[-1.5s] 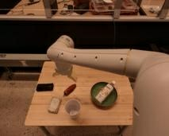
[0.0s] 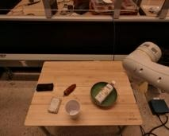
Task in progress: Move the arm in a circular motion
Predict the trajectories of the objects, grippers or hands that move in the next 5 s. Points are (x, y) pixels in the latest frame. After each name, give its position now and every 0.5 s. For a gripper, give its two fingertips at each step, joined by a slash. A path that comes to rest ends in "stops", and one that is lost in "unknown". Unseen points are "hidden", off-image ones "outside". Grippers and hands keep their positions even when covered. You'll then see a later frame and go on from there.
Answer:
robot's right gripper: (141, 90)/(126, 72) (131, 74)/(121, 59) (106, 59)/(96, 48) (85, 62)/(73, 53) (77, 73)/(60, 69) (78, 84)/(56, 82) (95, 93)/(71, 89) (131, 97)/(108, 84) (141, 83)/(125, 67) (123, 68)/(112, 54) (101, 61)/(91, 48)

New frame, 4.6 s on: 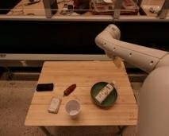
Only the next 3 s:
robot's right gripper: (117, 66)/(107, 53) (99, 60)/(89, 48) (83, 67)/(70, 58) (76, 73)/(58, 67) (74, 81)/(53, 80) (84, 92)/(62, 89) (104, 94)/(82, 86)

